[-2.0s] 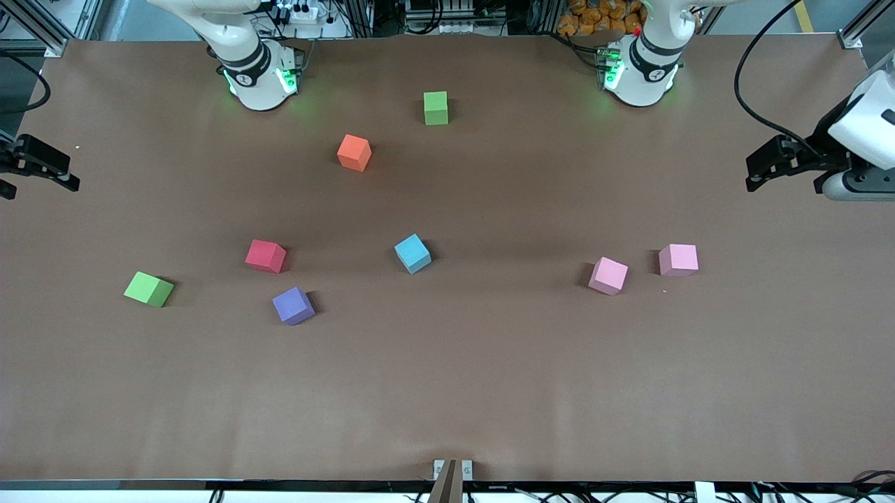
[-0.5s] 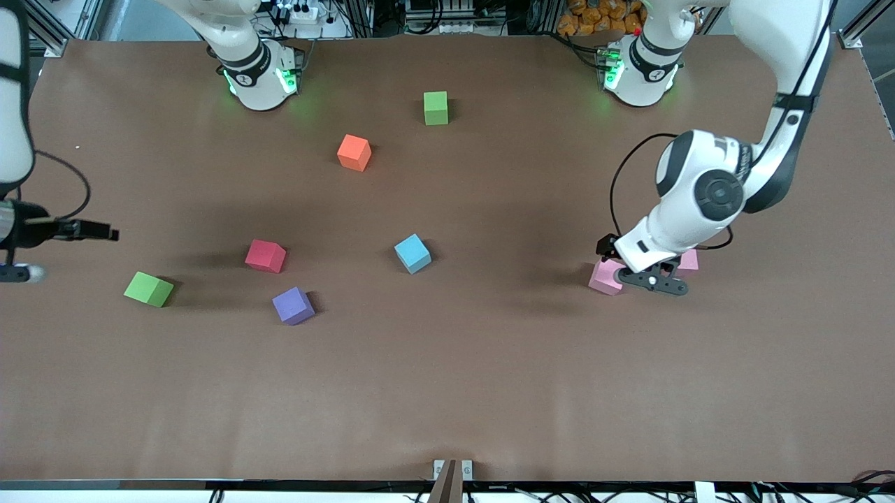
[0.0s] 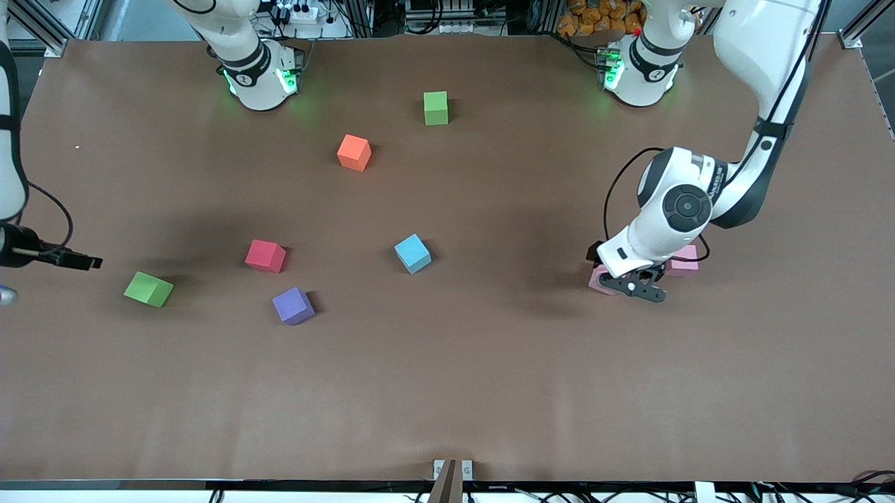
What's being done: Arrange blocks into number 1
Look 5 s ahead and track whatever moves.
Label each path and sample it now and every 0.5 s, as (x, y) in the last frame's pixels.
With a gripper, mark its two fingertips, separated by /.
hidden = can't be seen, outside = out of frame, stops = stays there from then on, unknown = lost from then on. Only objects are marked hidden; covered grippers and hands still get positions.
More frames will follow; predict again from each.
pink cube: (608, 275) hidden hidden hidden hidden hidden hidden (443, 140) hidden hidden hidden
green cube: (148, 289) (148, 289) (148, 289) (148, 289) (148, 289) (148, 289) (149, 289) (152, 290) (170, 286) (193, 279) (228, 269)
robot's left gripper: (597, 266)/(635, 277) (586, 273)/(622, 285) (589, 276)/(619, 287) (592, 278)/(621, 288) (580, 276)/(604, 282) (489, 214)/(513, 215) (450, 166)/(473, 164) (433, 145)/(456, 145) (428, 138)/(450, 139) stops
robot's right gripper: (63, 250)/(98, 262) (88, 266)/(121, 280) (118, 278)/(148, 291) (125, 283)/(155, 295) (132, 284)/(161, 296) (139, 288)/(168, 300) (136, 284)/(166, 295) (144, 284)/(165, 292) (150, 282)/(169, 287) (167, 277)/(189, 280) (219, 267)/(242, 267)

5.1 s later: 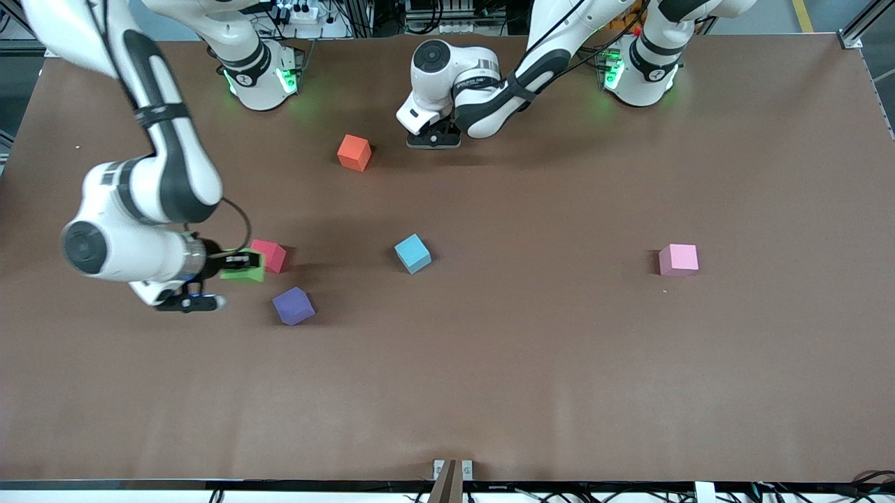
green cube: (243, 265) (278, 254) (324, 240) (390, 211) (426, 175) (432, 167) (434, 161) stops
pink cube: (678, 260) (678, 260) (678, 260) (678, 260) hidden (678, 260) (678, 260) (678, 260) (673, 260) (645, 259) (617, 259)
robot's left gripper: (423, 139)/(445, 139) (414, 144)/(447, 143) (448, 202)/(484, 197) (544, 257)/(585, 254) (640, 275)/(683, 280) (685, 262)/(725, 271) (670, 250)/(707, 259) (666, 251)/(702, 254) (663, 255)/(699, 258) (670, 260)/(695, 262) (634, 263)/(658, 265)
robot's right gripper: (235, 263)/(258, 262) (272, 246)/(296, 245) (300, 244)/(324, 245) (396, 203)/(419, 205) (417, 176)/(439, 179) (422, 161)/(443, 164) (424, 156)/(445, 159) (425, 152)/(446, 155) (425, 145)/(457, 155) (388, 182)/(422, 194) (317, 213)/(353, 224)

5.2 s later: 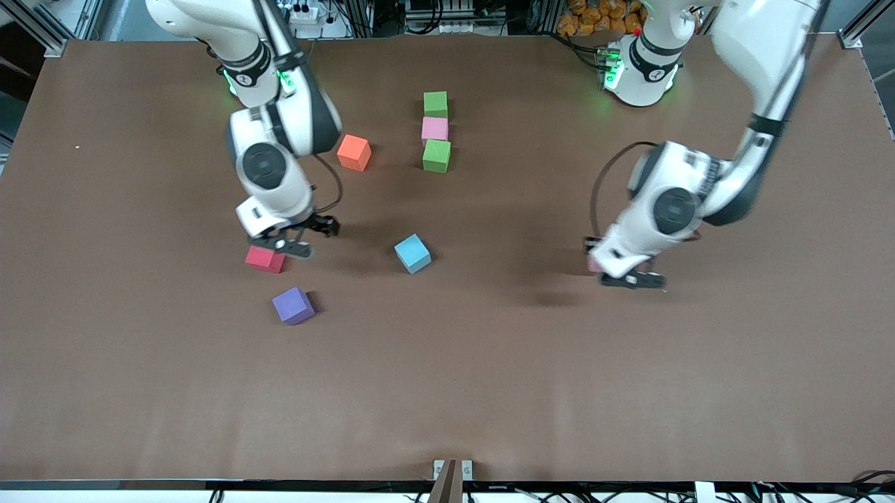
pink cube: (604, 258) (549, 234) (494, 210) (440, 186) (435, 180) stops
red cube: (266, 256) (266, 256) (266, 256) (266, 256) (266, 256) (266, 257) (270, 258) (301, 257) (351, 243) (388, 222) (424, 204)
robot's left gripper: (593, 254)/(616, 255) (497, 214)/(520, 215) (438, 184)/(459, 183) (428, 183)/(448, 182) (422, 177)/(442, 176) (421, 176)/(441, 175) (415, 176)/(445, 175) (423, 203)/(461, 199) (520, 251)/(563, 247) (607, 265)/(652, 261) (690, 257)/(740, 255)
robot's right gripper: (288, 225)/(325, 234) (246, 239)/(285, 242) (233, 248)/(271, 248) (235, 253)/(273, 253) (241, 254)/(277, 255) (246, 254)/(281, 257) (260, 256)/(282, 258) (290, 255)/(312, 256) (345, 238)/(367, 241) (394, 205)/(416, 210) (414, 198)/(436, 202)

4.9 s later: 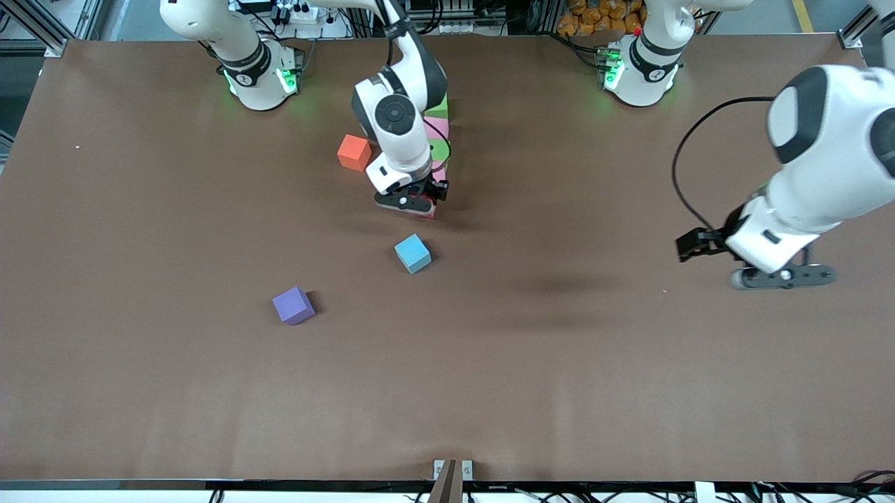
robot's left gripper: (683, 258)/(732, 256) (722, 246)/(775, 242) (757, 223)/(811, 214) (785, 192)/(842, 182) (784, 189)/(841, 179) (766, 183)/(823, 174) (755, 174)/(814, 170) (754, 169)/(815, 165) (762, 153)/(826, 150) stops
robot's right gripper: (412, 198)/(435, 202) (421, 204)/(442, 208) (427, 197)/(449, 201) (414, 195)/(447, 204) (354, 221)/(391, 230) (247, 239)/(289, 242) (215, 240)/(256, 244) (185, 259)/(227, 263) (147, 272)/(192, 271) (139, 259)/(183, 254) (147, 230)/(194, 226)

